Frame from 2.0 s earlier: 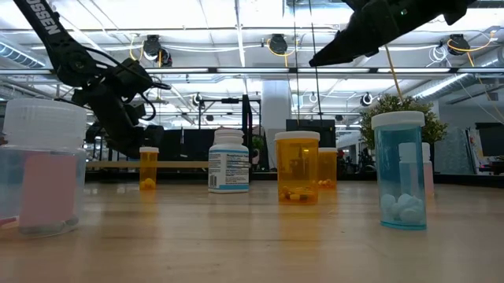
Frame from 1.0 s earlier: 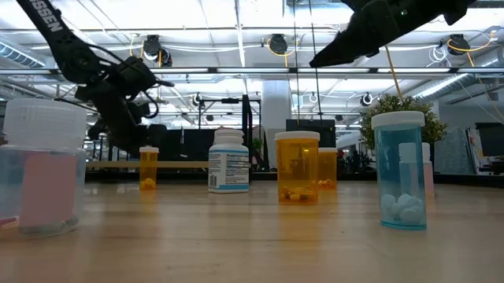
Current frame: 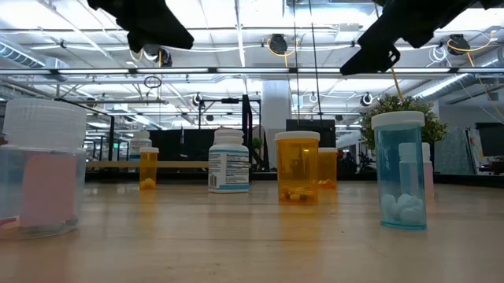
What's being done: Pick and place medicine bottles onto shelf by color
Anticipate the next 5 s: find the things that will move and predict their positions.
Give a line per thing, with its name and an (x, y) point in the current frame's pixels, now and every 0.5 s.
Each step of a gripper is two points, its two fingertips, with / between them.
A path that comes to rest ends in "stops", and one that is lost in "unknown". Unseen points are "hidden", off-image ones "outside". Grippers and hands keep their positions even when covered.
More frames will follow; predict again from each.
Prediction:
white medicine bottle with blue label: (228, 161) (228, 161) (228, 161) (228, 161) (223, 161) (223, 144) (226, 123) (228, 102) (234, 91) (240, 83) (244, 75)
robot's left gripper: (194, 48)/(195, 44) (218, 80)/(221, 69) (237, 104)/(232, 100) (241, 133)/(238, 134) (234, 143)/(234, 144) (232, 134)/(234, 136) (232, 108)/(239, 105) (229, 86)/(240, 78) (236, 75)/(249, 64) (240, 70)/(254, 57) (234, 54)/(252, 31)
robot's right gripper: (358, 44)/(342, 72) (350, 33)/(336, 62) (352, 42)/(340, 73) (351, 48)/(348, 85) (354, 56)/(348, 89) (350, 48)/(340, 77) (291, 66)/(297, 88) (235, 87)/(255, 95) (224, 98)/(247, 102) (227, 107)/(241, 109) (225, 102)/(237, 106)

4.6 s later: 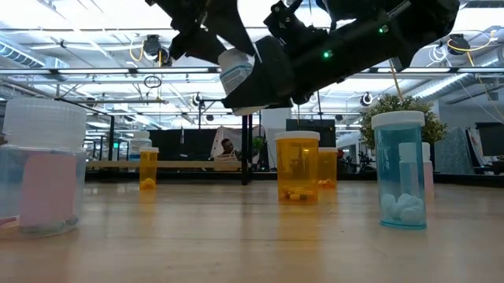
white medicine bottle with blue label: (242, 82) (245, 73) (247, 64) (251, 53) (254, 42) (257, 33) (256, 34) (248, 33) (217, 42) (171, 71) (134, 104)
robot's left gripper: (241, 66)/(256, 52) (233, 41)/(250, 15) (224, 19)/outside (234, 30)/outside (245, 33)/(269, 12) (247, 31)/(266, 15) (249, 31)/(266, 15) (245, 30)/(263, 15) (209, 38)/(226, 29) (159, 78)/(179, 78) (127, 100)/(148, 105)
robot's right gripper: (226, 106)/(239, 109) (225, 97)/(234, 104) (238, 77)/(232, 93) (251, 44)/(237, 63) (246, 32)/(232, 50) (246, 32)/(232, 50) (243, 36)/(231, 53) (257, 33)/(246, 57) (303, 52)/(294, 66) (299, 39)/(296, 46) (304, 36)/(302, 38)

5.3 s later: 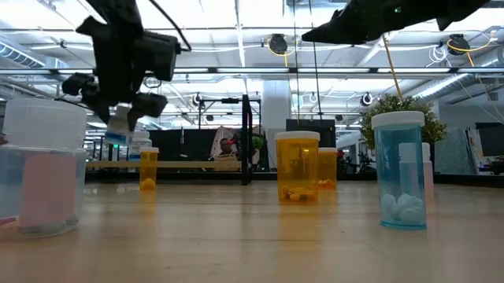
white medicine bottle with blue label: (120, 125) (121, 137) (119, 142) (118, 142) (119, 142) stops
robot's left gripper: (110, 125)/(132, 131) (109, 142)/(131, 146) (109, 145)/(131, 149) (103, 146)/(134, 152) (104, 144)/(135, 149) (117, 116)/(146, 120) (118, 99)/(146, 98) (97, 131)/(109, 134) (108, 144)/(117, 147) (116, 144)/(125, 146) (116, 142)/(124, 144)
robot's right gripper: (303, 37)/(302, 38) (303, 39)/(302, 40) (303, 40)/(302, 41) (303, 40)/(302, 41) (303, 40)/(302, 41) (303, 42)/(302, 42) (305, 47)/(303, 48) (305, 48)/(304, 48) (306, 51)/(304, 51) stops

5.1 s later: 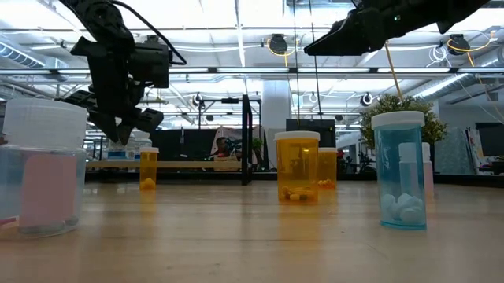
robot's left gripper: (118, 141)/(126, 144) (123, 142)/(132, 144) (146, 115)/(153, 115) (157, 94)/(162, 93) (152, 75)/(156, 70) (145, 80)/(148, 72) (139, 79)/(147, 49) (180, 38)/(187, 12) (103, 67)/(93, 46) outside outside
robot's right gripper: (306, 52)/(304, 51) (306, 52)/(304, 51) (307, 52)/(305, 53) (314, 65)/(312, 72) (322, 60)/(316, 76) (331, 50)/(319, 70) (314, 51)/(307, 66) (313, 52)/(305, 62) (305, 31)/(300, 47) (302, 17)/(298, 38) (307, 10)/(300, 34)

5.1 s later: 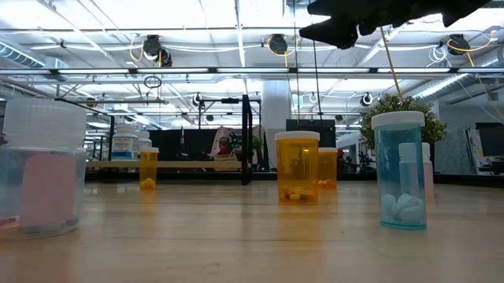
small teal pill bottle: hidden hidden hidden hidden hidden (2, 123) (94, 85) (139, 81) (168, 88) (172, 121) (171, 136)
robot's left gripper: outside outside outside outside outside outside (108, 67)/(105, 62) (170, 66)/(173, 63) (167, 83)/(173, 83) (170, 115)/(177, 115) (169, 130)/(177, 131)
robot's right gripper: (307, 10)/(299, 34) (308, 15)/(300, 38) (308, 15)/(300, 38) (307, 15)/(300, 38) (308, 16)/(300, 38) (308, 16)/(300, 38) (304, 26)/(299, 43) (302, 30)/(298, 45) (302, 31)/(299, 46) (303, 35)/(299, 48) (305, 40)/(301, 53)

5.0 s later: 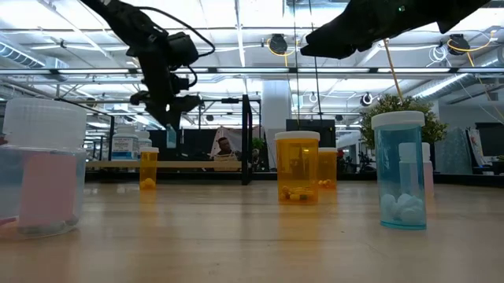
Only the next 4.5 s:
small teal pill bottle: (171, 136) (169, 143) (167, 148) stops
robot's left gripper: (169, 130)/(177, 131) (167, 138)/(175, 140) (164, 141)/(172, 143) (162, 144)/(170, 146) (162, 145)/(171, 147) (159, 137)/(175, 141) (176, 101)/(191, 102) (196, 70)/(208, 68) (194, 26)/(199, 7) (191, 9)/outside
robot's right gripper: (305, 40)/(301, 53) (305, 41)/(301, 53) (305, 40)/(301, 53) (305, 40)/(301, 53) (305, 41)/(301, 53) (305, 41)/(301, 53) (305, 41)/(301, 55) (309, 11)/(303, 41) (380, 3)/(350, 46) (399, 38)/(346, 83)

